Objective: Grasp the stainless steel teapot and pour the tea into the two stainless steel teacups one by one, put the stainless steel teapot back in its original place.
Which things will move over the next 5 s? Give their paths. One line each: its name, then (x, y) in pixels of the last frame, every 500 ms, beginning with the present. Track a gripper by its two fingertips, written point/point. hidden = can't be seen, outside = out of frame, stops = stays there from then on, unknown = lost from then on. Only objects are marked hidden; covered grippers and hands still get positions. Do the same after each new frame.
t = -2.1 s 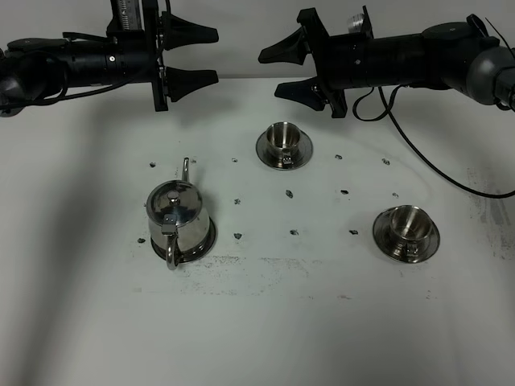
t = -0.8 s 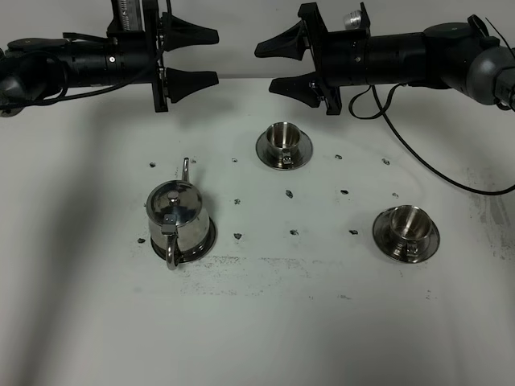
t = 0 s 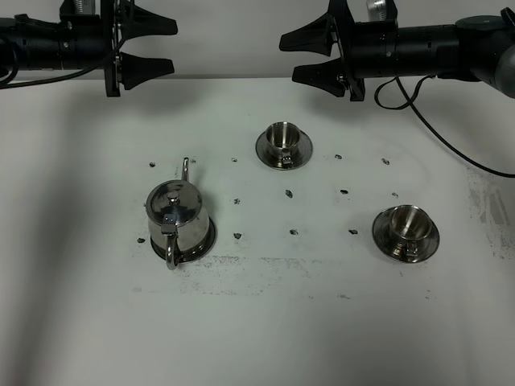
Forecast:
left gripper: (176, 27)/(173, 67) (164, 16)/(153, 50) (152, 5)/(133, 33) (145, 1)/(122, 27) (140, 2)/(115, 28) (125, 0)/(103, 2) (114, 0)/(92, 11) stops
right gripper: (280, 43)/(293, 75) (333, 30)/(356, 51) (387, 17)/(419, 28) outside outside outside outside outside outside outside outside

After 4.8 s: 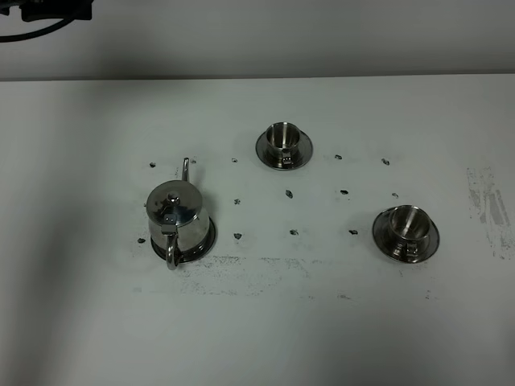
left gripper: (113, 0)/(91, 12) (113, 0)/(94, 12) (151, 7)/(169, 30) (219, 57)/(241, 102) (218, 160)/(246, 202) (208, 250)/(241, 287) (196, 277)/(229, 311) (187, 271)/(219, 305) (168, 258)/(199, 291) (154, 253)/(187, 284) (146, 253)/(179, 282)

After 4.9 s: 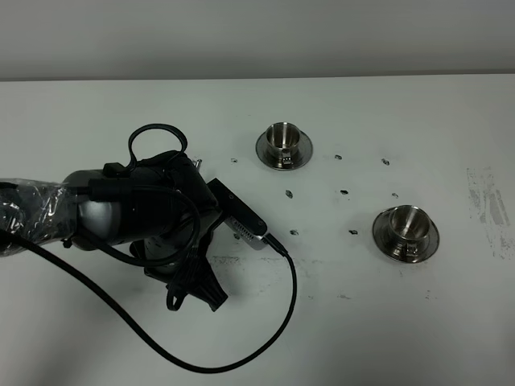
left gripper: (146, 253)/(179, 282) (142, 252)/(177, 280) (137, 251)/(174, 277) (123, 255)/(162, 275) (127, 257)/(167, 274) (127, 256)/(166, 271) (132, 252)/(170, 266) (135, 246)/(172, 260) (137, 241)/(172, 256) (142, 242)/(172, 256) (145, 244)/(169, 256)

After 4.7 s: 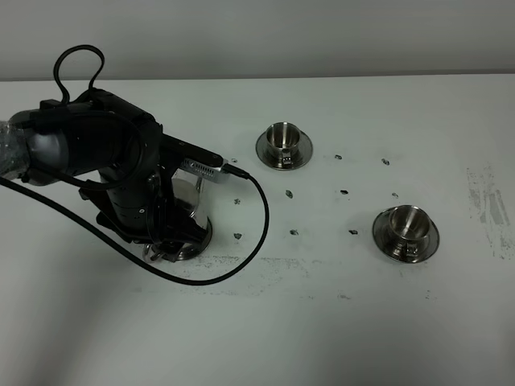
stainless steel teapot: (176, 218) (176, 217) (176, 217) (176, 216) (177, 215) (176, 216) (172, 204) (171, 177) (172, 150) (188, 119) (205, 114)
left gripper: (143, 244)/(171, 258) (146, 244)/(167, 255) (149, 244)/(164, 252) (152, 244)/(161, 249) (153, 244)/(162, 248) (150, 244)/(160, 249) (141, 228)/(150, 234) (136, 199)/(145, 205) (135, 169)/(143, 176) (148, 132)/(154, 140) (165, 122)/(170, 131)

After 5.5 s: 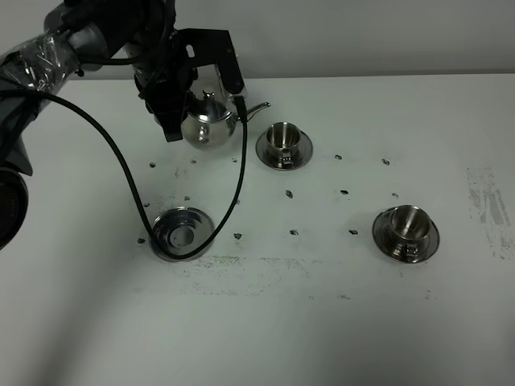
stainless steel teapot: (208, 113) (206, 115) (210, 106) (219, 104) (223, 102) (221, 101) (222, 100) (224, 96) (224, 94) (225, 91) (225, 88)
left gripper: (164, 114)/(167, 123) (163, 106)/(165, 115) (167, 96)/(169, 105) (177, 92)/(178, 101) (182, 87)/(183, 96) (181, 83)/(181, 92) (184, 79)/(183, 88) (187, 73)/(186, 82) (187, 70)/(186, 79) (189, 67)/(187, 75) (189, 63)/(187, 72)

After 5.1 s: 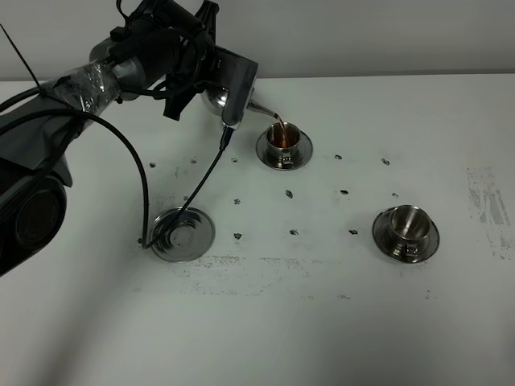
stainless steel teapot: (225, 88) (225, 86) (225, 84) (226, 83) (228, 83) (228, 82) (226, 81) (228, 86) (235, 86) (232, 91) (220, 105)
left gripper: (189, 63)/(187, 72) (189, 61)/(187, 69) (190, 58)/(187, 67) (191, 56)/(188, 65) (193, 55)/(190, 64) (193, 54)/(190, 63) (192, 53)/(189, 62) (189, 66)/(188, 75) (193, 82)/(196, 91) (194, 99)/(200, 107) (187, 120)/(194, 127)

